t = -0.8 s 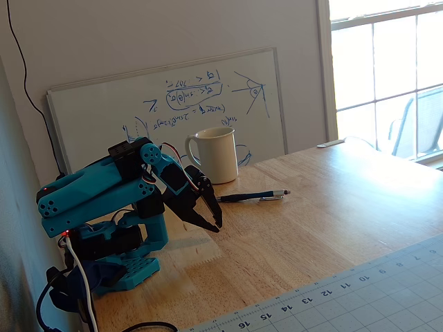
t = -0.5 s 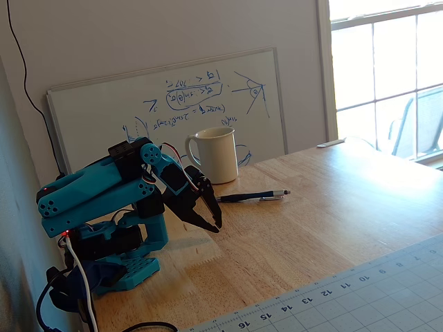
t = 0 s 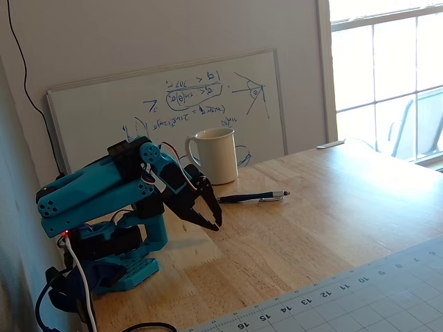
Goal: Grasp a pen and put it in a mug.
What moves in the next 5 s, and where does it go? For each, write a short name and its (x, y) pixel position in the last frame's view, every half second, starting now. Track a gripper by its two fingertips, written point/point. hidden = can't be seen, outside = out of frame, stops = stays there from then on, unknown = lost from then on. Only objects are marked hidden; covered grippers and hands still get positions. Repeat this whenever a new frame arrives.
black and silver pen: (252, 196) (252, 196) (252, 196) (252, 196) (252, 196) (252, 194) (252, 190) (253, 169) (259, 119) (243, 96) (212, 97)
black robot gripper: (218, 230)/(221, 226) (218, 181)/(233, 176) (233, 188)/(241, 180) (249, 195)/(250, 184) (263, 199)/(259, 186) (272, 198)/(268, 186) (271, 191)/(269, 187) (273, 164)/(271, 161) (267, 106)/(264, 103) (244, 79)/(240, 77) (213, 79)/(208, 79)

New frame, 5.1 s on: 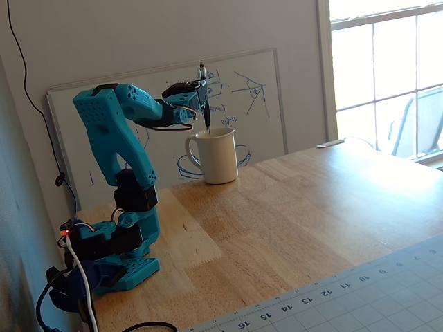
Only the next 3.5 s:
black and silver pen: (206, 98) (217, 143) (216, 147) stops
black robot gripper: (207, 80)/(202, 79) (221, 85)/(207, 86) (234, 117)/(221, 114) (229, 159)/(223, 154) (223, 200)/(225, 194) (220, 226)/(225, 219) (221, 228)/(224, 222) (221, 229)/(223, 224)

